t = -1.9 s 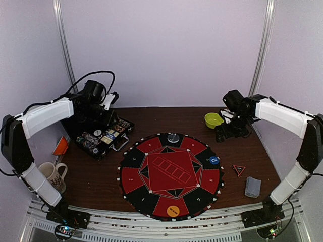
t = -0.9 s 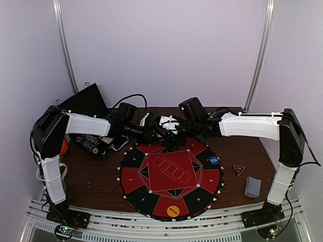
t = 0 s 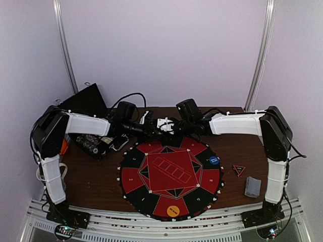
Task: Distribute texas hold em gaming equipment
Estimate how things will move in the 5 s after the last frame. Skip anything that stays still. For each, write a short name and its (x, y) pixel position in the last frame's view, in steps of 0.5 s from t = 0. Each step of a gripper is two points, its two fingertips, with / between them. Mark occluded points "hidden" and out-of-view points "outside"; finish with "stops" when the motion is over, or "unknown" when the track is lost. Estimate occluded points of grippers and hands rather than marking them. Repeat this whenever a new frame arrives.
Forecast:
left gripper: (158, 137)/(163, 132) (162, 143)/(166, 138) (162, 148)/(167, 143) (161, 147)/(166, 142) (161, 143)/(166, 138) (161, 143)/(166, 138) (161, 143)/(166, 138) (162, 145)/(167, 139) (163, 144)/(169, 138) (161, 149)/(167, 145) (161, 154)/(168, 150)
right gripper: (161, 142)/(172, 146) (162, 144)/(171, 149) (163, 147)/(170, 152) (162, 147)/(168, 151) (161, 144)/(167, 148) (162, 145)/(168, 149) (163, 147)/(169, 151) (170, 150)/(176, 153) (180, 152)/(187, 155) (200, 153)/(207, 157) (204, 153)/(211, 157)

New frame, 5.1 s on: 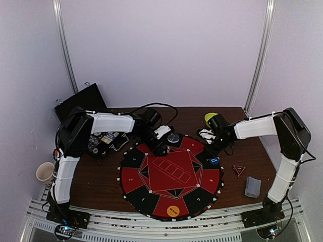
red and white poker chip: (168, 149) hidden hidden hidden (176, 157) hidden hidden hidden hidden hidden (200, 145)
left gripper: (161, 155)/(169, 151) (162, 154)/(169, 150) (163, 153)/(171, 150) (164, 153)/(173, 149) (151, 146)/(159, 141) (140, 140)/(147, 136) (140, 140)/(148, 136) (142, 143)/(149, 138) (147, 150)/(154, 147) (151, 154)/(159, 151) (159, 155)/(166, 151)
right gripper: (204, 153)/(211, 157) (204, 153)/(212, 157) (201, 149)/(209, 153) (198, 145)/(206, 150) (181, 150)/(189, 155) (170, 157)/(177, 161) (183, 154)/(189, 158) (192, 151)/(198, 154) (187, 149)/(194, 153) (194, 148)/(200, 151) (195, 143)/(202, 147)

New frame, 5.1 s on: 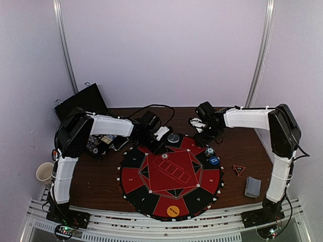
red and white poker chip: (165, 156) (165, 157) hidden hidden hidden hidden hidden hidden hidden hidden (200, 145)
left gripper: (159, 155)/(167, 151) (164, 154)/(173, 151) (144, 138)/(152, 134) (122, 123)/(130, 118) (121, 123)/(130, 118) (120, 125)/(129, 120) (120, 125)/(128, 120) (119, 126)/(128, 121) (119, 127)/(127, 122) stops
right gripper: (195, 143)/(202, 146) (188, 132)/(195, 137) (173, 145)/(181, 149) (158, 159)/(166, 162) (158, 159)/(165, 162) (159, 159)/(165, 161) (172, 152)/(177, 155) (186, 147)/(191, 149) (196, 143)/(201, 146) (195, 143)/(200, 146) (191, 136)/(197, 140)

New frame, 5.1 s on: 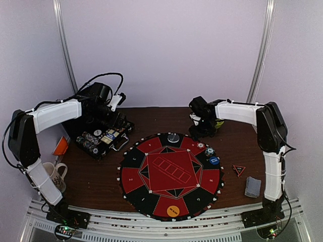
left gripper: (118, 129)/(126, 124) (108, 134)/(116, 130) (92, 144)/(100, 140) (91, 149)/(98, 145) (91, 149)/(98, 146) (91, 149)/(98, 146) (91, 150)/(98, 148) (90, 150)/(97, 151) stops
right gripper: (190, 135)/(197, 139) (197, 118)/(203, 122) (201, 120)/(207, 124) (202, 123)/(208, 128) (202, 123)/(208, 128) (202, 123)/(208, 127) (202, 123)/(208, 127) (201, 124)/(208, 128) (201, 124)/(208, 128) (201, 126)/(208, 131) (200, 128)/(207, 132)

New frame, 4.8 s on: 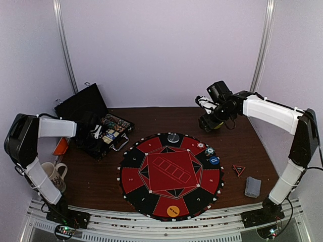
black poker chip stack: hidden hidden hidden hidden (144, 165) (148, 192) (151, 206) (149, 208) (148, 206) (149, 199) (146, 196)
left gripper: (91, 149)/(97, 153) (91, 149)/(97, 153) (91, 148)/(97, 152) (101, 136)/(107, 135) (141, 168)/(147, 163) (146, 196)/(152, 190) (148, 210)/(154, 204) (147, 212)/(153, 206) (146, 210)/(152, 203) (147, 205)/(152, 197) (144, 201)/(150, 193)
right gripper: (200, 128)/(207, 132) (200, 128)/(207, 133) (200, 129)/(207, 134) (200, 126)/(208, 131) (190, 140)/(199, 146) (182, 182)/(194, 189) (170, 206)/(184, 212) (161, 216)/(173, 222) (157, 220)/(169, 225) (155, 215)/(168, 221) (153, 213)/(166, 219)

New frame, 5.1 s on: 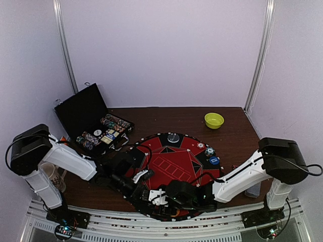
black poker chip stack: (145, 196) (141, 194) (141, 191) hidden hidden hidden hidden (152, 207) stops
left gripper: (143, 201)/(149, 193) (140, 199)/(146, 192) (139, 196)/(145, 189) (136, 195)/(144, 188) (127, 188)/(135, 182) (121, 185)/(129, 179) (120, 185)/(128, 179) stops
right gripper: (153, 212)/(166, 218) (150, 208)/(163, 214) (152, 208)/(163, 212) (155, 206)/(165, 211) (152, 204)/(163, 210) (150, 208)/(161, 213) (151, 211)/(161, 216) (159, 205)/(171, 209) stops

